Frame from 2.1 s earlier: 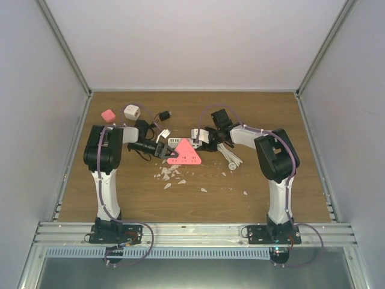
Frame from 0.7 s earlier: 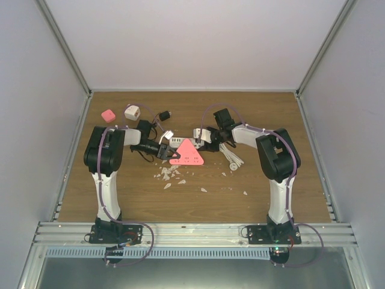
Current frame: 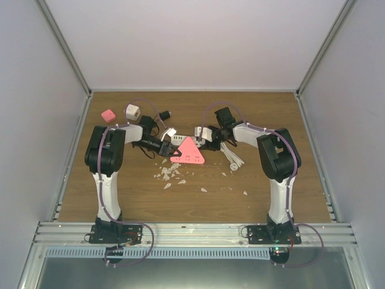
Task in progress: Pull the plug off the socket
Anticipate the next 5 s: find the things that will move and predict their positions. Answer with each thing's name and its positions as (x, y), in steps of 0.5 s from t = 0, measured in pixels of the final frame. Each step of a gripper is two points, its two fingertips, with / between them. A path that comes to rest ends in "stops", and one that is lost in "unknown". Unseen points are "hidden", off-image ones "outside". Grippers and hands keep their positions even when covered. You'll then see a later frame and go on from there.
pink triangular plug adapter: (188, 152) (189, 151) (189, 151) (189, 150) (189, 149) (186, 147) (181, 143) (177, 138) (165, 134) (153, 140) (148, 152)
white power strip: (188, 141) (189, 141) (189, 141) (189, 140) (189, 140) (190, 140) (197, 139) (210, 137) (216, 136) stops
robot's left gripper: (179, 154)/(181, 155) (180, 154)/(181, 154) (180, 154)/(181, 154) (180, 153)/(181, 153) (181, 151)/(182, 152) (179, 149)/(180, 150) (172, 144)/(174, 145) (167, 139)/(169, 141) (158, 133)/(160, 137) (140, 139)/(143, 145) (142, 153)/(144, 158)
robot's right gripper: (200, 149)/(200, 139) (202, 152)/(202, 137) (200, 150)/(199, 135) (198, 147)/(198, 137) (199, 146)/(199, 137) (200, 146)/(199, 136) (207, 146)/(207, 136) (220, 144)/(222, 135) (226, 149)/(230, 137) (224, 146)/(229, 130) (224, 145)/(229, 129)

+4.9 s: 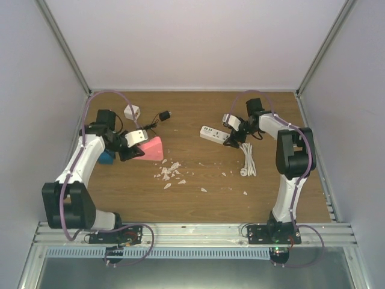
pink triangular plug adapter: (150, 150) (143, 156) stops
white power strip: (216, 136) (216, 136) (216, 136) (216, 136) (217, 135) (219, 134) (245, 130) (253, 129) stops
robot's left gripper: (141, 148)/(143, 154) (134, 157)/(136, 159) (135, 156)/(138, 157) (131, 151)/(138, 155) (130, 130)/(141, 142) (131, 115)/(145, 129) (130, 109)/(144, 122) (132, 107)/(146, 118) (129, 84)/(144, 97) (110, 81)/(128, 88) (107, 109)/(126, 113)
robot's right gripper: (224, 144)/(229, 128) (224, 143)/(229, 127) (225, 144)/(229, 128) (223, 142)/(228, 126) (217, 144)/(222, 127) (220, 140)/(225, 132) (245, 134)/(252, 130) (250, 135)/(262, 129) (249, 117)/(265, 108) (256, 94)/(274, 83) (262, 117)/(279, 110)

